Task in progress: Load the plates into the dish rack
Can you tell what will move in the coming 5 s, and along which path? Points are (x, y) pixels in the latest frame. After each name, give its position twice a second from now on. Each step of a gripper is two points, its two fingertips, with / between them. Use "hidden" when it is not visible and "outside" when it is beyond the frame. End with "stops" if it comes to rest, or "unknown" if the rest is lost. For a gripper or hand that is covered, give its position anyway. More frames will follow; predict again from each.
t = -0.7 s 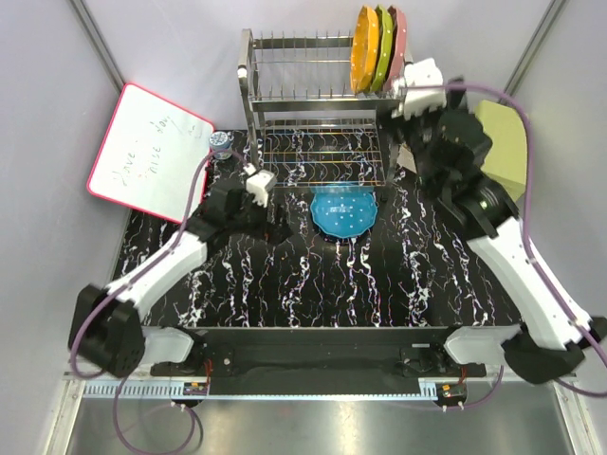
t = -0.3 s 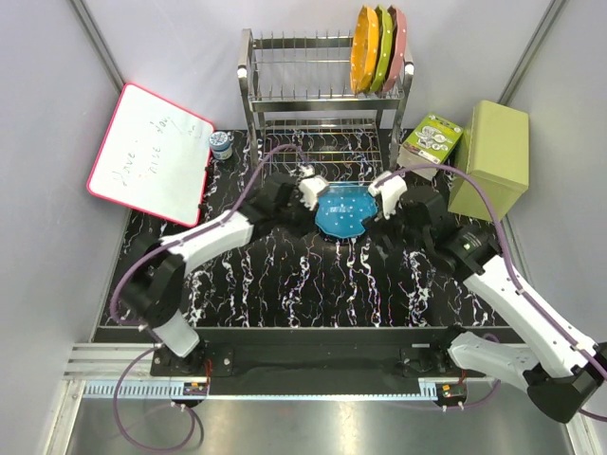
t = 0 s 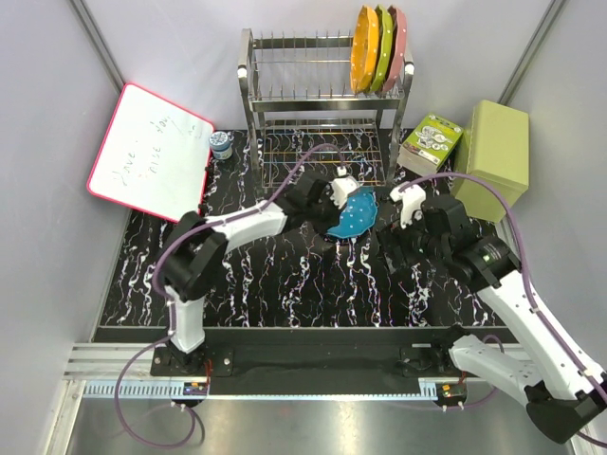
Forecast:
blue polka-dot plate: (345, 209) (345, 230) (342, 259) (340, 286) (340, 286) (339, 284) (341, 270) (344, 262) (348, 258) (357, 241) (352, 180)
robot's left gripper: (338, 223)/(338, 223) (341, 238)/(341, 238) (338, 288)/(341, 293) (282, 269)/(305, 270) (299, 284)/(314, 279) (308, 278)/(311, 277) (311, 272)/(313, 271) (319, 285)/(321, 284) (315, 278)/(317, 277) (284, 250)/(308, 249) (244, 216)/(274, 223)
robot's right gripper: (378, 256)/(405, 240) (394, 236)/(421, 233) (376, 229)/(401, 236) (368, 265)/(388, 277) (365, 280)/(383, 294) (353, 282)/(367, 297) (359, 264)/(370, 273) (354, 243)/(360, 248) (356, 250)/(361, 253) (369, 231)/(375, 232) (371, 173)/(378, 170)

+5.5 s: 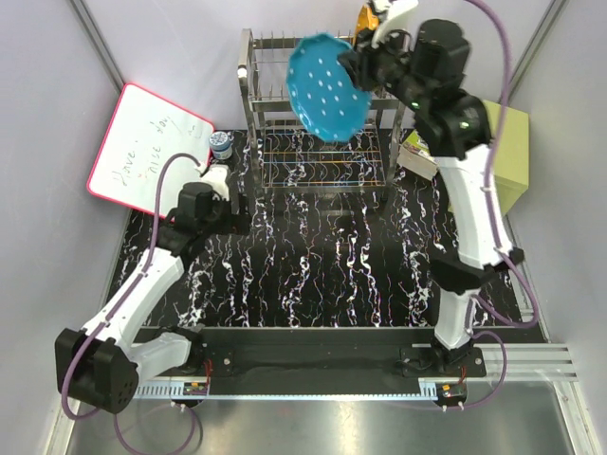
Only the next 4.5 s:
blue polka-dot plate: (328, 87) (330, 42) (339, 9) (364, 15) hidden (354, 39) (353, 42) (355, 48) stops
robot's left gripper: (218, 214)/(250, 217) (211, 222)/(241, 222) (213, 228)/(243, 228) (213, 227)/(243, 229) (214, 231)/(244, 232) (215, 232)/(244, 233) (215, 234)/(245, 235) (215, 233)/(244, 234) (210, 225)/(241, 227) (188, 199)/(223, 198)
robot's right gripper: (339, 55)/(347, 51) (306, 8)/(315, 4) outside outside (355, 6)/(363, 4) (356, 9)/(364, 7) (351, 20)/(358, 18) (338, 16)/(353, 12) outside (350, 143)/(380, 114)

